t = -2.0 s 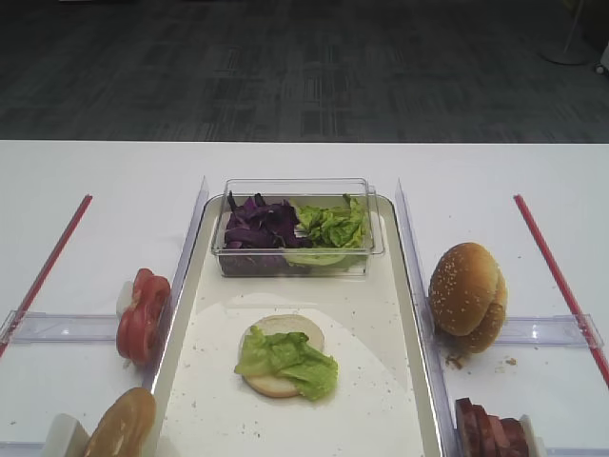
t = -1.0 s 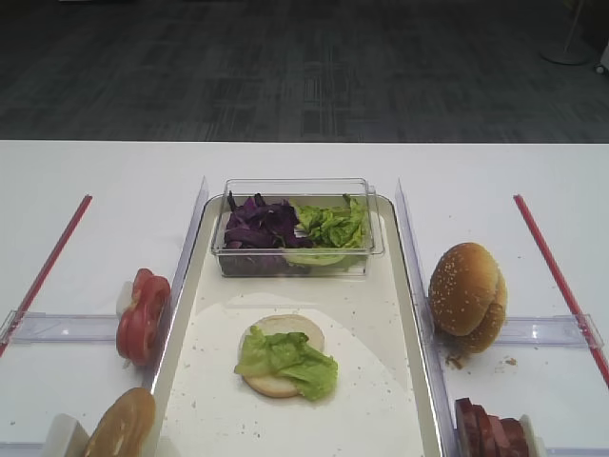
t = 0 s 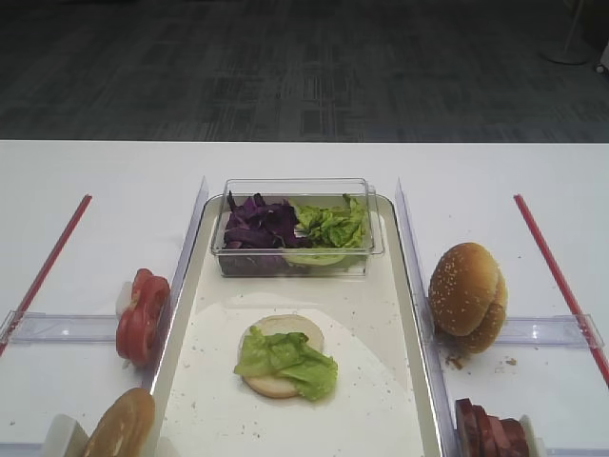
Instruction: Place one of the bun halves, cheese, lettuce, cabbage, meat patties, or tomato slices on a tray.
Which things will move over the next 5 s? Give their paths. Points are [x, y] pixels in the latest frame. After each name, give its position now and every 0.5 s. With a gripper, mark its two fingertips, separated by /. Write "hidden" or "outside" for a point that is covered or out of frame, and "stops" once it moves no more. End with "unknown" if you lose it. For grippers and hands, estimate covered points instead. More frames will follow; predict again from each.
robot's left gripper: outside outside outside/[7, 292] outside/[15, 286] outside/[15, 286] outside/[18, 280] outside/[45, 270] [43, 290]/[116, 282] [103, 308]/[176, 308] [118, 309]/[190, 309] [129, 313]/[199, 312]

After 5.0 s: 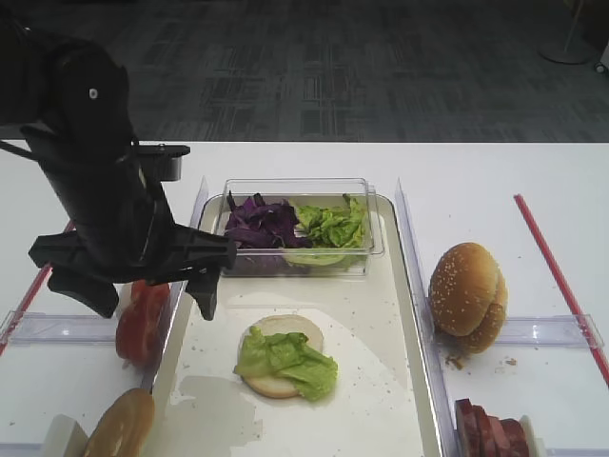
red tomato slice: [149, 320] [149, 320] [150, 321] [151, 321] [151, 321] [151, 314] [153, 300] [157, 288] [166, 288] [194, 294] [273, 296]
robot's left gripper: [127, 313]/[198, 311] [146, 289]/[214, 287] [157, 315]/[223, 314] [155, 320]/[207, 322] [157, 321]/[179, 323] [161, 321]/[166, 321] [161, 304]/[165, 304] [160, 275]/[164, 276] [173, 281]/[177, 282] [200, 291]/[204, 291] [291, 295]/[295, 294]

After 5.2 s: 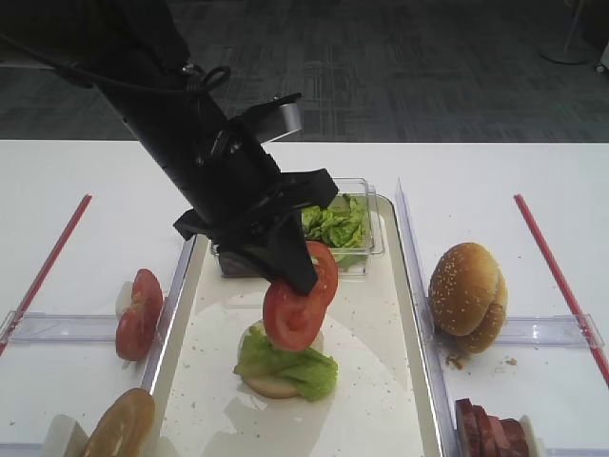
red tomato slice: [299, 296] [301, 300] [299, 318] [296, 333] [294, 334] [287, 339] [279, 344] [273, 348] stops
robot's left gripper: [304, 291]/[308, 291] [308, 287]/[312, 287] [305, 323]/[309, 322] [304, 330]/[308, 329] [298, 331]/[304, 331] [287, 333]/[312, 332] [259, 334]/[314, 334] [249, 333]/[308, 335] [249, 332]/[308, 334] [266, 292]/[324, 292] [257, 249]/[315, 252]

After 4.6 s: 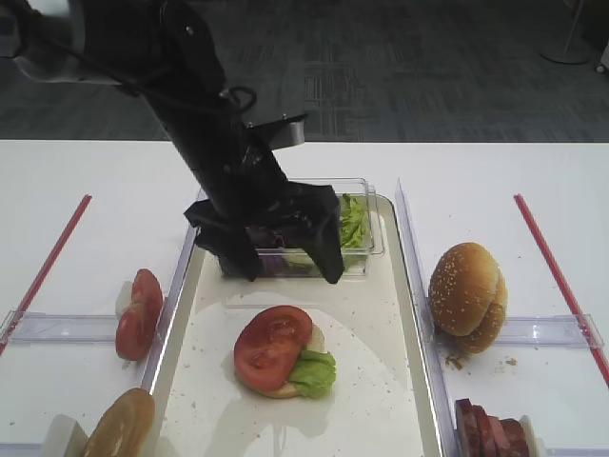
robot's left gripper: [272, 277]/[330, 277] [241, 246]/[298, 254] [190, 229]/[247, 248] [142, 215]/[201, 226] [15, 196]/[80, 200] outside/[63, 199] outside/[12, 267] outside outside outside outside

